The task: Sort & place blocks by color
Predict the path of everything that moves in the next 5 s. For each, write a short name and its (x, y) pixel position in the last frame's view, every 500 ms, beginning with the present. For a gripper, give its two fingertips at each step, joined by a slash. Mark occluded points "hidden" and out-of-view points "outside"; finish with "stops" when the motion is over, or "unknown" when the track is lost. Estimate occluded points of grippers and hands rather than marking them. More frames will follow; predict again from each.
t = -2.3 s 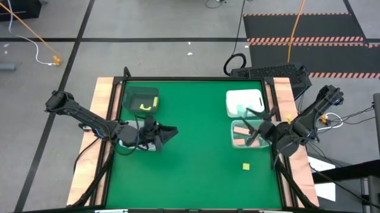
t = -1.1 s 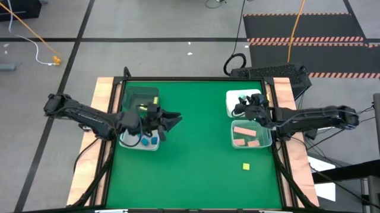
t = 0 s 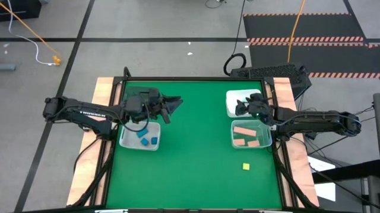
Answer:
yellow square block: (246, 167) (246, 167) (246, 167) hidden (246, 167) hidden hidden hidden (220, 165) (209, 146) (197, 127)
robot's left gripper: (181, 97)/(183, 101) (181, 98)/(182, 101) (183, 102)/(184, 105) (183, 111)/(184, 114) (183, 119)/(183, 122) (183, 124)/(183, 128) (183, 124)/(183, 128) (183, 124)/(183, 128) (183, 124)/(183, 128) (182, 125)/(182, 134) (182, 115)/(183, 129)
robot's right gripper: (237, 99)/(245, 97) (223, 102)/(228, 96) (218, 135)/(222, 127) (233, 176)/(239, 172) (237, 167)/(246, 165) (240, 170)/(250, 169) (242, 169)/(251, 168) (244, 170)/(248, 169) (219, 171)/(221, 169) (201, 144)/(201, 143) (197, 120)/(197, 119)

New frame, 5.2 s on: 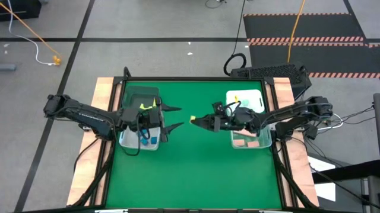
yellow square block: (193, 120) (184, 121) (183, 121) (183, 121) (183, 121) (182, 120) (170, 107) hidden hidden hidden (150, 101)
robot's left gripper: (182, 110)/(184, 123) (183, 115)/(184, 128) (184, 113)/(185, 126) (194, 117)/(195, 128) (195, 121)/(195, 127) (194, 118)/(194, 124) (185, 103)/(186, 108) (156, 93)/(158, 97) (144, 98)/(147, 101) (142, 100)/(147, 103) (144, 98)/(151, 101)
robot's right gripper: (193, 121)/(192, 121) (184, 122)/(183, 121) (183, 122)/(183, 122) (183, 124)/(183, 123) (184, 127)/(183, 126) (186, 122)/(184, 121) (200, 112)/(201, 109) (218, 102)/(221, 98) (225, 101)/(229, 97) stops

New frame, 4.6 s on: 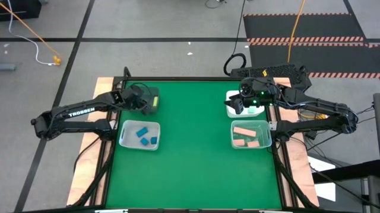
robot's left gripper: (142, 100)/(147, 103) (146, 96)/(152, 100) (137, 94)/(140, 98) (135, 99)/(136, 105) (146, 106)/(146, 112) (152, 113)/(153, 119) (154, 116)/(154, 121) (155, 118)/(154, 124) (154, 121)/(154, 126) (153, 119)/(153, 125) (152, 116)/(153, 123)
robot's right gripper: (225, 101)/(229, 97) (227, 103)/(232, 98) (234, 98)/(240, 92) (225, 102)/(229, 98) (224, 107)/(226, 104) (225, 110)/(227, 106) (226, 114)/(229, 111) (227, 115)/(230, 112) (227, 116)/(230, 112) (228, 115)/(231, 111) (229, 113)/(234, 109)

